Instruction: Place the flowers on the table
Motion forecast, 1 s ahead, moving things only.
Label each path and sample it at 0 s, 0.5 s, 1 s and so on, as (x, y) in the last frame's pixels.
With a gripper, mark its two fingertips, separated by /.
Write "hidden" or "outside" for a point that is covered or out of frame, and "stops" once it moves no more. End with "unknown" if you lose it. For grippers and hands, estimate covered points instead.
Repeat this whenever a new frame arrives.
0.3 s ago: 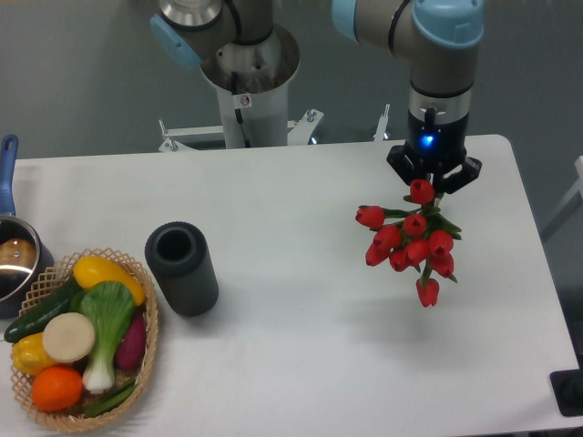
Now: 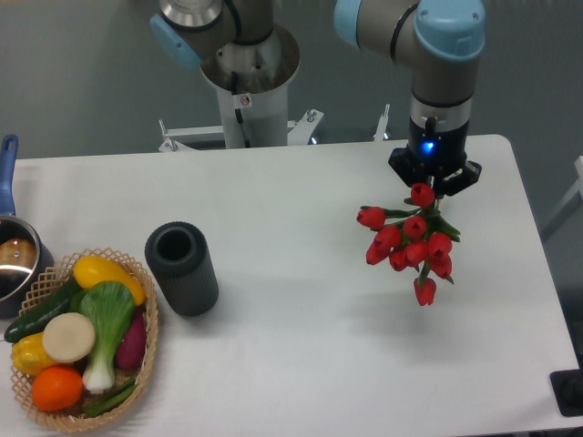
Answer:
red tulip bouquet: (413, 238) (393, 258) (366, 281)
black robot gripper: (428, 199)/(440, 201) (411, 220)/(423, 222) (389, 229)/(440, 240)

